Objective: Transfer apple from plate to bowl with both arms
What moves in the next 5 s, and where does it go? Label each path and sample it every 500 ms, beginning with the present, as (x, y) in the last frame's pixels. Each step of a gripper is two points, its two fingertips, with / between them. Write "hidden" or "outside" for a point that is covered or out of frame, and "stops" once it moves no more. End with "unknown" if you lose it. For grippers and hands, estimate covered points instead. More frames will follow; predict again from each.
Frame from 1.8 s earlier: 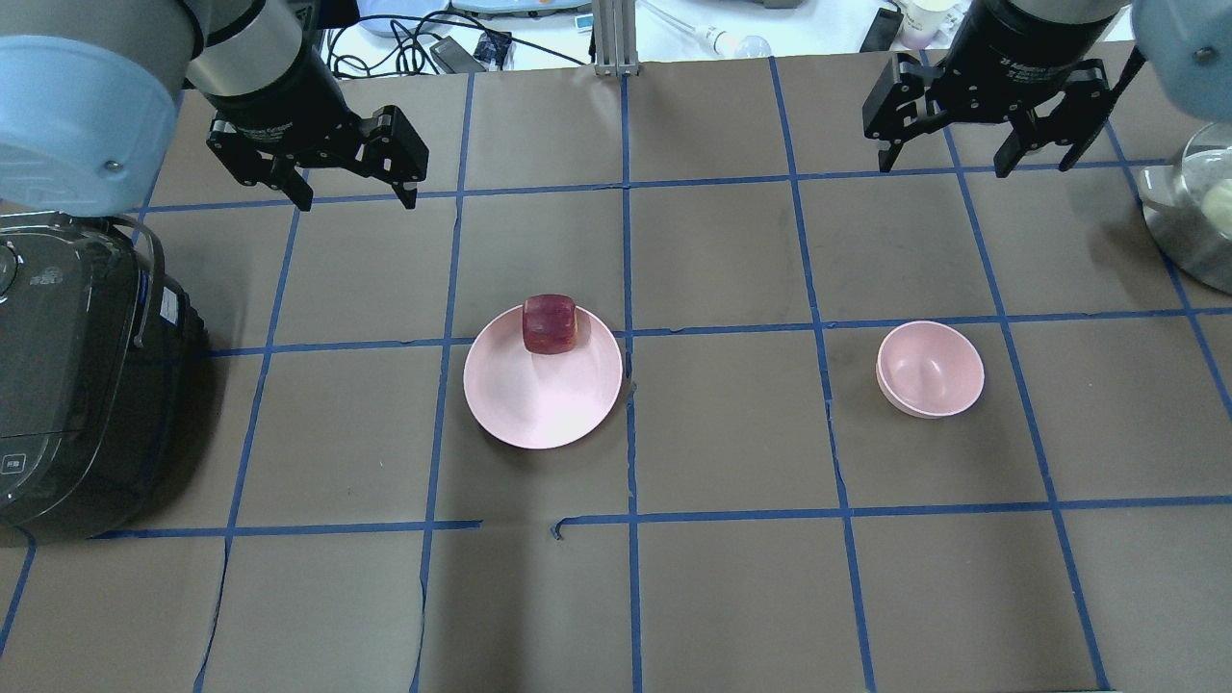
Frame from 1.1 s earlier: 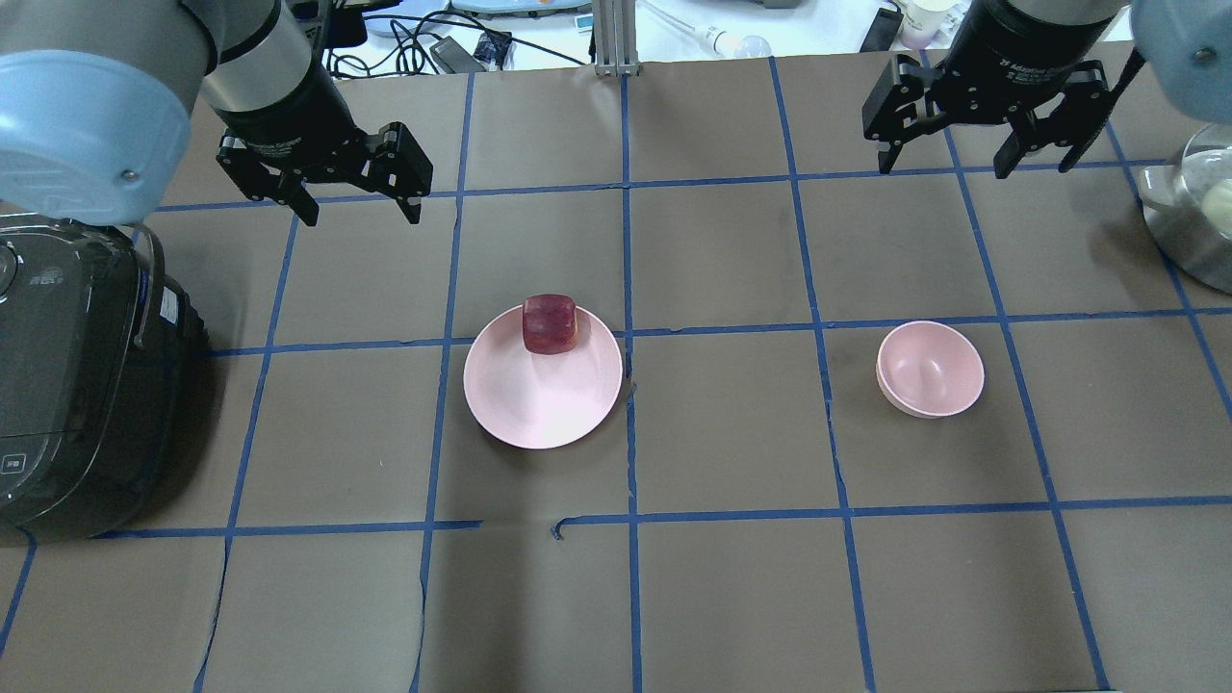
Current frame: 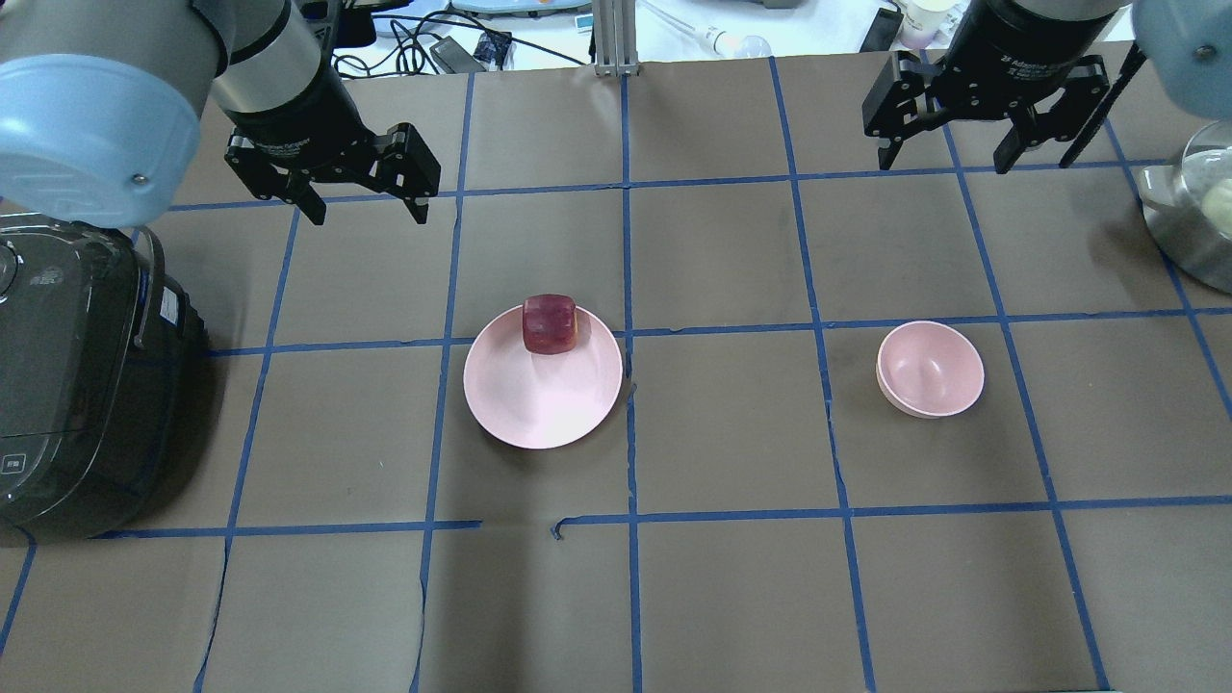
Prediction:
red apple: (549, 323) (549, 323) (549, 323) (549, 323) (549, 323) (549, 323) (549, 327) (542, 309) (531, 291) (526, 285) (521, 272)
small pink bowl: (930, 370) (930, 370) (930, 370) (930, 370) (930, 370) (930, 370) (930, 370) (930, 370) (930, 370) (930, 370) (903, 352)
robot's left gripper: (330, 220)/(422, 218) (333, 220)/(425, 217) (414, 229)/(498, 224) (489, 274)/(560, 268) (526, 306)/(593, 301) (525, 320)/(590, 317) (530, 328)/(582, 327) (526, 311)/(576, 310) (512, 290)/(563, 288) (507, 278)/(560, 276) (502, 268)/(556, 267)
robot's right gripper: (888, 159)/(995, 164) (889, 159)/(996, 164) (889, 161)/(997, 165) (889, 162)/(997, 166) (888, 162)/(995, 166) (885, 172)/(991, 175) (859, 266)/(945, 262) (850, 351)/(920, 346) (852, 389)/(905, 385) (896, 381)/(899, 381) (870, 361)/(874, 360)

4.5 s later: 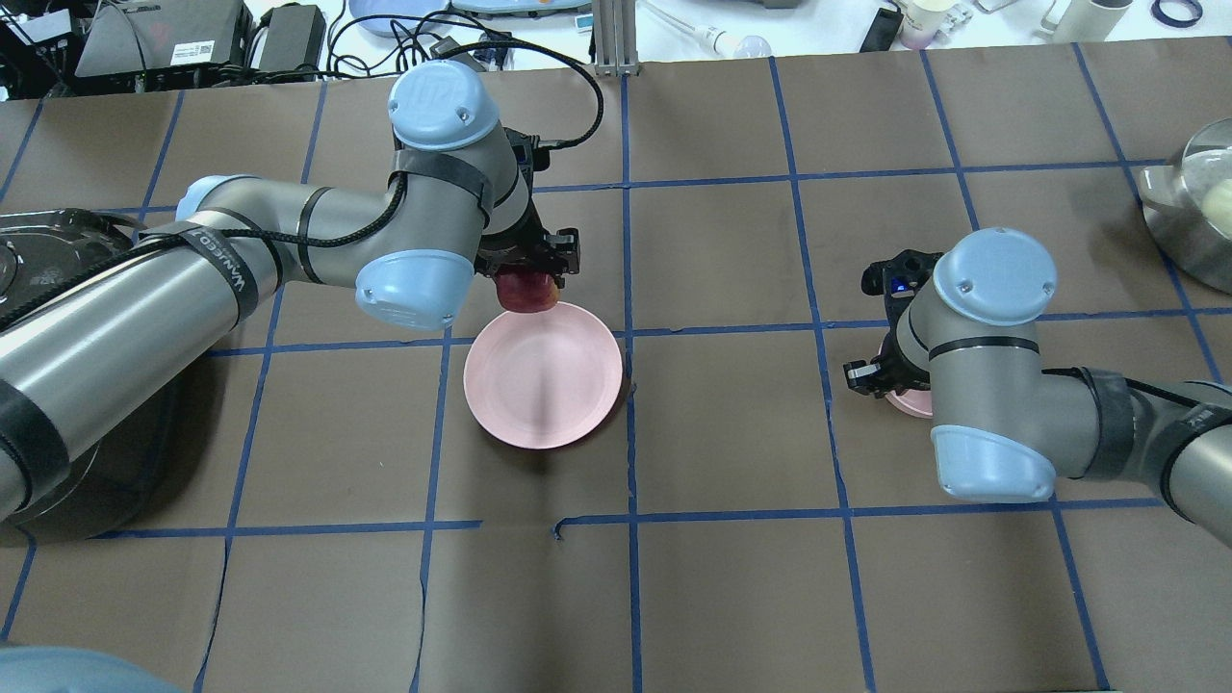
red apple: (526, 285) (520, 271) (520, 268) (520, 268) (531, 270) (542, 273) (618, 299) (677, 310) (725, 325) (750, 345) (755, 361)
small pink bowl: (930, 370) (900, 350) (802, 343) (760, 369) stops
robot's left gripper: (506, 276)/(559, 275) (501, 268)/(556, 267) (502, 266)/(557, 265) (501, 266)/(556, 265) (501, 262)/(557, 261) (529, 273)/(587, 268) (611, 299)/(670, 292) (666, 309)/(724, 298) (716, 321)/(772, 308) (725, 348)/(779, 337) (727, 359)/(780, 349)
robot's right gripper: (896, 381)/(899, 380) (864, 358)/(867, 357) (745, 352)/(748, 352) (710, 376)/(713, 375) (700, 347)/(736, 341) (745, 261)/(828, 251) (830, 211)/(934, 199) (869, 185)/(981, 178) (852, 188)/(962, 185) (847, 188)/(956, 185) (836, 189)/(943, 188)

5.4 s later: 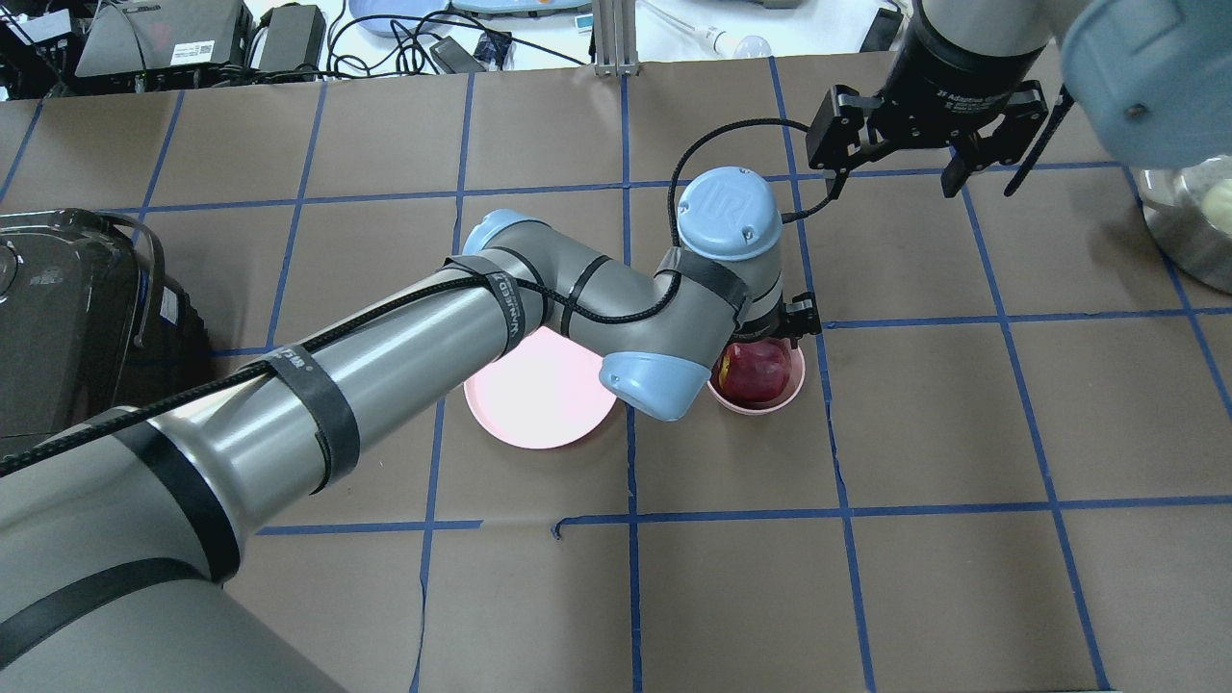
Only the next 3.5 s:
robot's left gripper: (720, 355)/(789, 343) (689, 310)/(766, 300) (569, 299)/(645, 302) (451, 265)/(531, 269) (357, 210)/(446, 209) (299, 212)/(393, 209) stops

